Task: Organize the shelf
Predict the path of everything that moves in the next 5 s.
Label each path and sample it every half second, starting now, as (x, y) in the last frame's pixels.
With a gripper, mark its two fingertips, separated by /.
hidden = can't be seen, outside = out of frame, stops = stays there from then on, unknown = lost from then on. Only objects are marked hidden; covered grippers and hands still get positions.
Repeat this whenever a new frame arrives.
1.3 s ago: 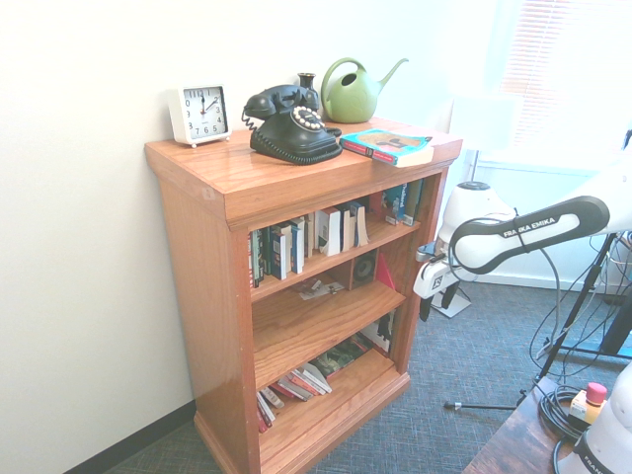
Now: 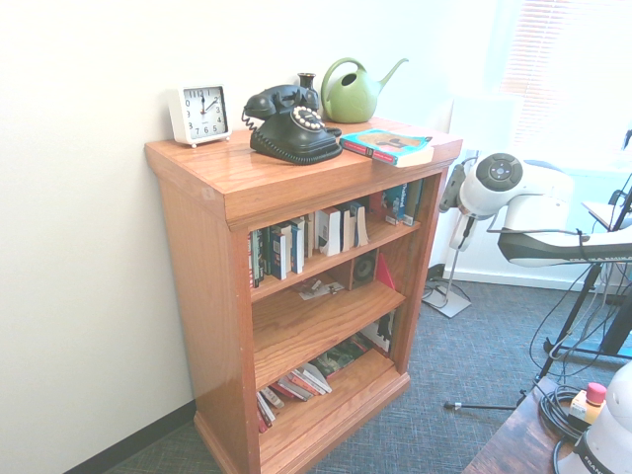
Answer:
teal and red paperback book: (386, 147) (386, 147) (386, 147) (386, 147) (386, 147) (386, 147) (386, 147) (387, 146) (414, 159) (443, 173) (472, 188)
robot gripper: (455, 235)/(466, 206) (444, 193)/(450, 160) (432, 189)/(438, 155) (408, 183)/(413, 149) (395, 173)/(399, 140) (392, 170)/(396, 136) (392, 168)/(396, 136) (394, 159)/(396, 145) (417, 171)/(421, 160) (442, 184)/(447, 175) (466, 198)/(474, 191)

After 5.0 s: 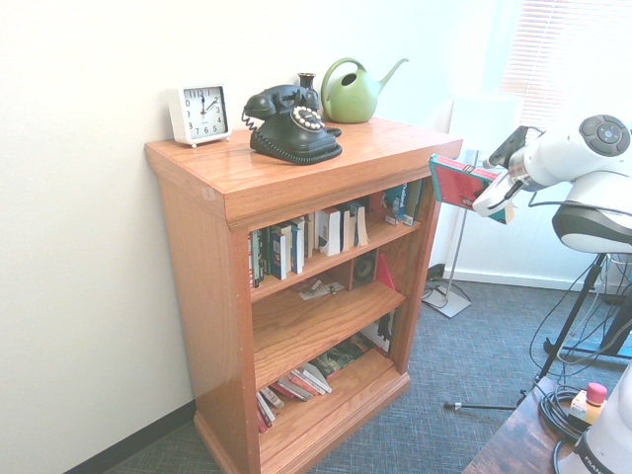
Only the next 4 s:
teal and red paperback book: (472, 188) (447, 218) (422, 233) (400, 228) (387, 230) (381, 229) (377, 224) stops
robot gripper: (466, 198)/(474, 191) (441, 227)/(449, 220) (418, 242)/(426, 236) (396, 238)/(404, 232) (381, 239)/(389, 233) (375, 236)/(383, 230) (372, 227)/(380, 223) (368, 224)/(378, 221) (363, 228)/(383, 218)

